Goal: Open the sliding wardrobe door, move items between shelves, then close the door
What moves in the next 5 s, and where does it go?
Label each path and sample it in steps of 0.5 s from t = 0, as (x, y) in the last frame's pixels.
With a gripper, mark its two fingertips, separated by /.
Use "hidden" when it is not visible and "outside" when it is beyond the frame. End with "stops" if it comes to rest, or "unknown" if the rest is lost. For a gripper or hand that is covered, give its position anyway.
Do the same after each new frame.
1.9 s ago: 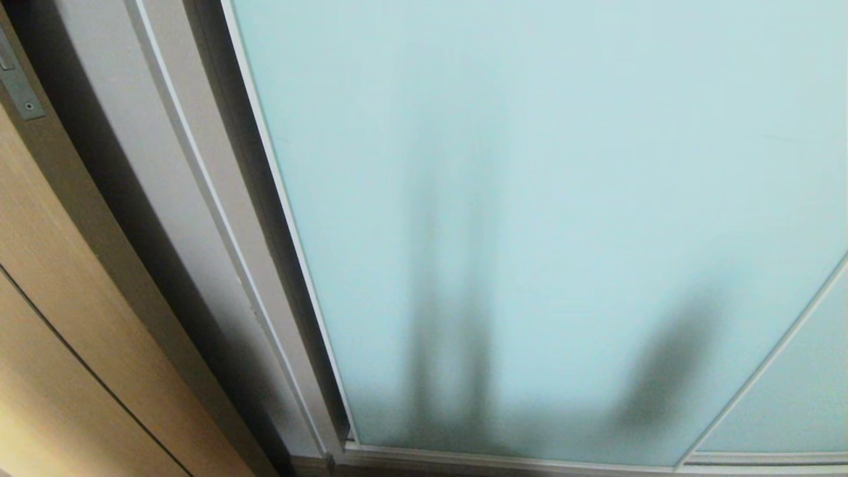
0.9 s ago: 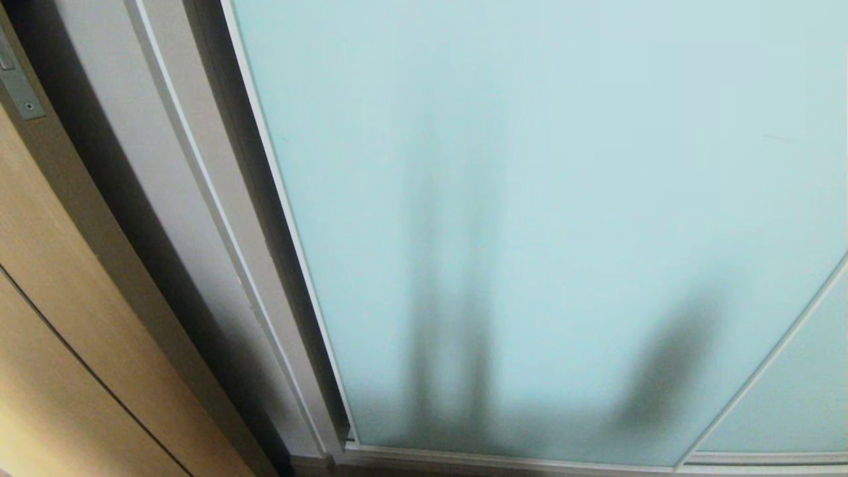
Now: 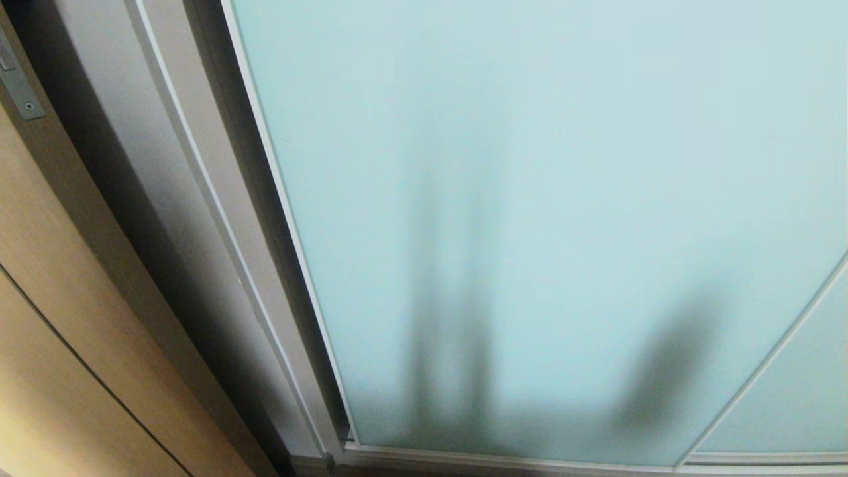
light blue sliding wardrobe door: (551, 211) (551, 211) (551, 211) (551, 211) (551, 211) (551, 211) (551, 211) (551, 211) (558, 212) (591, 217) (637, 227)
robot's left gripper: outside outside (110, 85)/(112, 85) (97, 57)/(99, 57) (110, 69)/(112, 68) (162, 84)/(164, 84) (203, 106)/(205, 106) (235, 119)/(236, 119) (269, 131)/(270, 131) (332, 147)/(334, 147) (409, 176)/(410, 176)

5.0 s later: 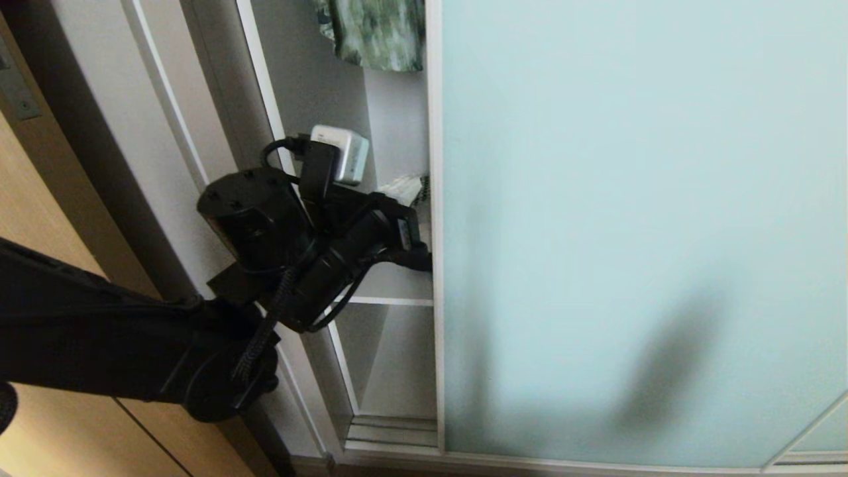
light blue sliding wardrobe door: (637, 227) (674, 237) (705, 246) (732, 259) (754, 277) (767, 298) (776, 320) (780, 337) (784, 352) (785, 358) (785, 360)
robot's left gripper: (409, 176)/(410, 176) (485, 218)/(486, 218) (499, 185)/(500, 185) (318, 89)/(319, 89) outside outside outside outside stops

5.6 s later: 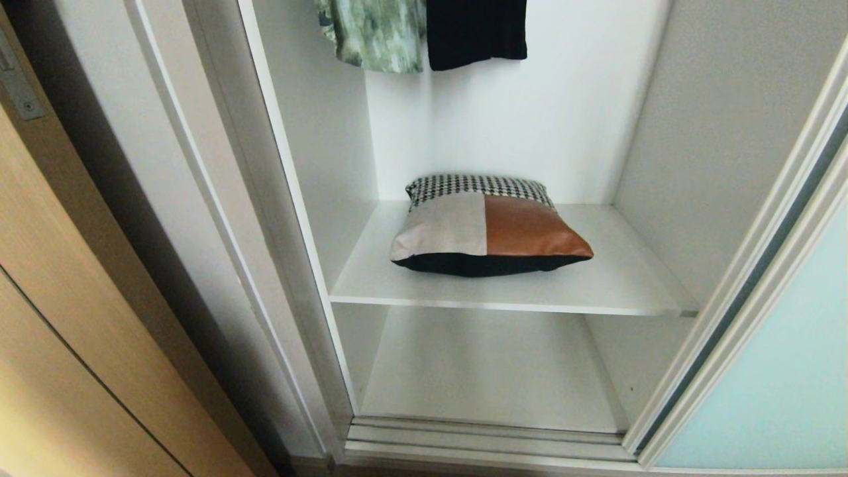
robot's left gripper: outside outside outside outside outside outside outside outside (271, 167)/(272, 167) (389, 209)/(390, 209) (406, 221)/(407, 221)
robot's right gripper: outside (643, 220)/(644, 221) (575, 243)/(595, 255) (566, 238)/(595, 260) (566, 232)/(595, 258) (564, 222)/(589, 251) (561, 220)/(587, 249) (558, 220)/(583, 249) (558, 213)/(583, 242) (556, 216)/(580, 245) (561, 226)/(574, 242)

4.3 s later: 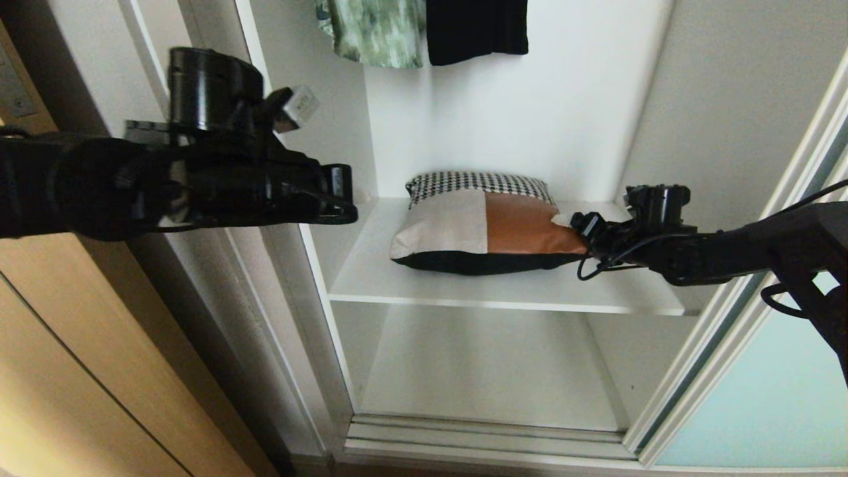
brown, beige and houndstooth cushion: (488, 227) (488, 227) (488, 227) (491, 227) (496, 227) (498, 228) (499, 228) (500, 228) (502, 229) (509, 239) (519, 253)
robot's left gripper: (359, 190)/(359, 190) (403, 210)/(403, 209) (392, 240)/(403, 235) (394, 246)/(420, 233) (384, 251)/(415, 233) (385, 253)/(418, 234) (398, 254)/(429, 236) (408, 250)/(427, 241) (415, 244)/(416, 244) (414, 242)/(416, 241) (404, 235)/(406, 235)
robot's right gripper: (557, 212)/(582, 241) (557, 221)/(578, 244) (566, 235)/(569, 238) (569, 237)/(571, 239) (581, 233)/(583, 236) (585, 231)/(587, 234) (586, 230)/(587, 233) (588, 230)/(589, 233) (587, 233)/(588, 236) (589, 233)/(591, 236) (614, 217)/(615, 220)

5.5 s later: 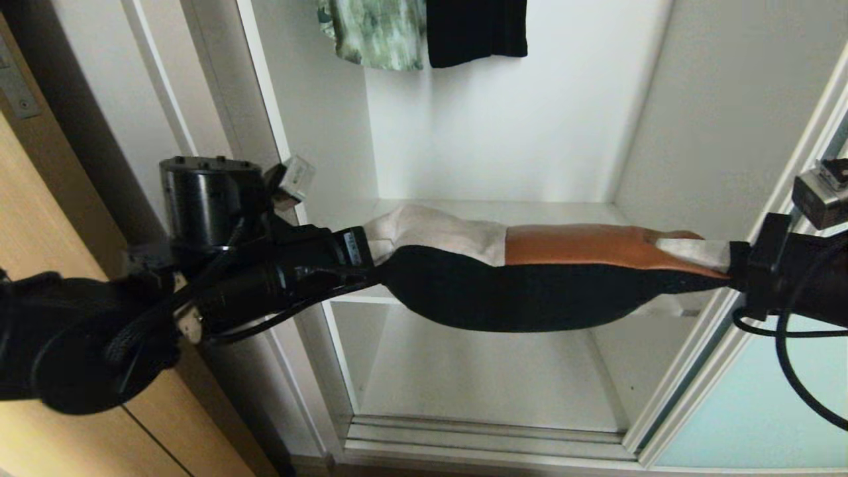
light blue sliding wardrobe door: (786, 362) (786, 362) (783, 350) (775, 308) (761, 249) (751, 222) (755, 216) (761, 215) (768, 225) (775, 225) (778, 227)
brown, beige and houndstooth cushion: (530, 268) (560, 333) (578, 381) (589, 411) (595, 423) (600, 429) (597, 432) (592, 430) (582, 422) (564, 397) (550, 391)
robot's left gripper: (382, 241)/(384, 240) (353, 258)/(355, 258) (330, 320)/(332, 321) (336, 342)/(338, 343) (335, 351)/(337, 352) (334, 356)/(337, 357) stops
robot's right gripper: (664, 234)/(665, 238) (751, 273)/(751, 278) (809, 315)/(807, 319) (812, 332)/(810, 337) (825, 345)/(823, 349) (836, 351)/(834, 355) (830, 357)/(828, 361) (814, 360)/(812, 364) (790, 360)/(790, 364) (749, 324)/(749, 328) (729, 330)/(730, 334)

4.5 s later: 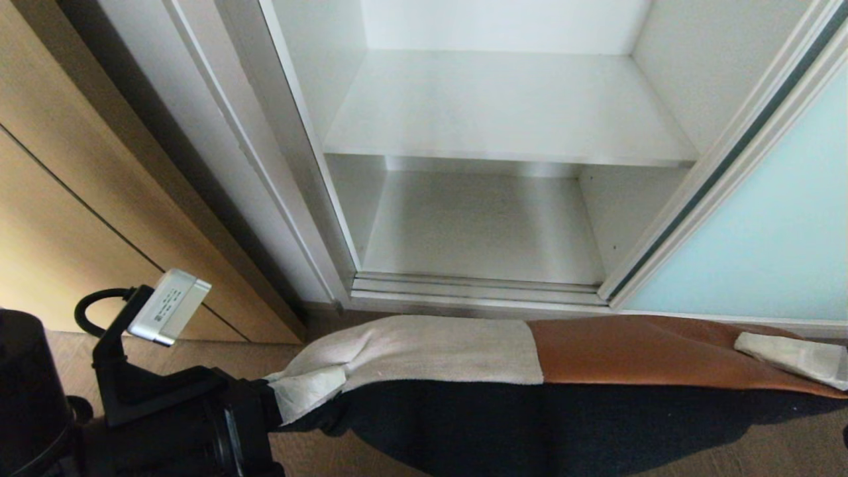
brown, beige and houndstooth cushion: (564, 397) (551, 391) (548, 387) (548, 382) (544, 370) (531, 318) (527, 249) (524, 222) (515, 210) stops
robot's left gripper: (334, 363)/(336, 364) (337, 361)/(339, 362) (341, 361)/(344, 361) (343, 364)/(346, 365) (347, 372)/(350, 373) (370, 297)/(373, 297) (389, 200)/(391, 199) (414, 142)/(416, 142) (411, 166)/(413, 166) (404, 153)/(406, 153) (425, 100)/(427, 99)
robot's right gripper: (752, 325)/(752, 329) (730, 330)/(730, 334) (729, 331)/(730, 335) (730, 328)/(731, 333) (722, 329)/(723, 333) (690, 263)/(691, 267) (670, 195)/(670, 199) (652, 173)/(652, 177) (611, 202)/(612, 204) (602, 224)/(603, 226) (611, 240)/(611, 242)

